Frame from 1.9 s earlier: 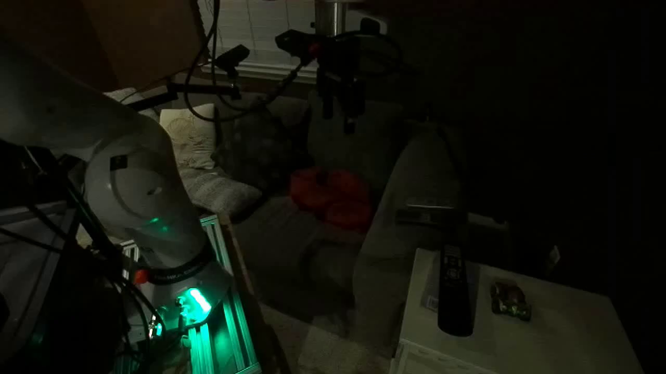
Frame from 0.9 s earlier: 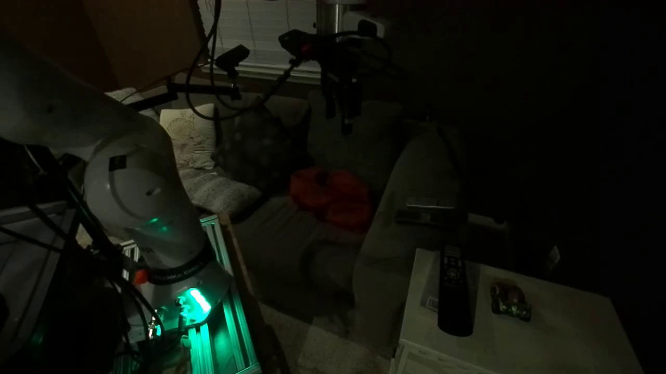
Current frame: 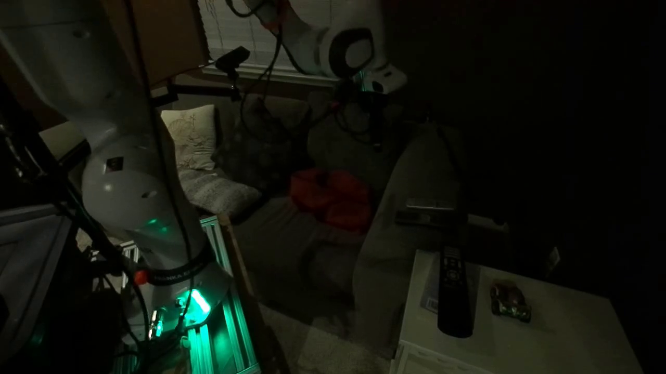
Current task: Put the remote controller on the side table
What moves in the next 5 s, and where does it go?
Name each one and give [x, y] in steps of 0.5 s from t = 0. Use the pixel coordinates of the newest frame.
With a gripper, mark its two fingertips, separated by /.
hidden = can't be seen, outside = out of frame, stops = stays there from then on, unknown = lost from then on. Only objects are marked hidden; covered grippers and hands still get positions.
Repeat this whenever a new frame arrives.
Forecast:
black remote controller: [430, 218] [430, 218] [430, 218] [430, 218] [430, 218] [430, 218] [430, 218] [430, 218] [430, 218] [430, 207] [430, 195]
gripper: [379, 150]/[380, 133] [398, 193]/[404, 181] [393, 198]/[400, 188] [403, 207]/[403, 191] [409, 208]/[411, 192] [408, 216]/[414, 199] [419, 217]/[425, 200] [421, 226]/[426, 210] [421, 228]/[425, 217] [427, 225]/[430, 216] [430, 198]/[434, 190]

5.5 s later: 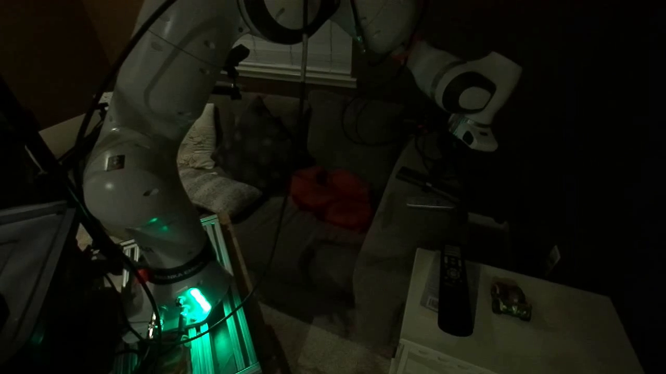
black remote controller: [430, 185] [471, 201] [510, 218] [533, 243] [556, 268] [568, 287] [579, 306] [592, 324] [600, 335] stops
gripper: [425, 192]/[430, 186] [460, 198]/[469, 193] [516, 222]/[531, 217] [521, 225]/[539, 221] [536, 262]/[559, 262] [549, 278]/[575, 285] [558, 295]/[587, 305] [570, 306]/[600, 314] [579, 323]/[611, 331] [567, 317]/[617, 328] [604, 282]/[664, 285]

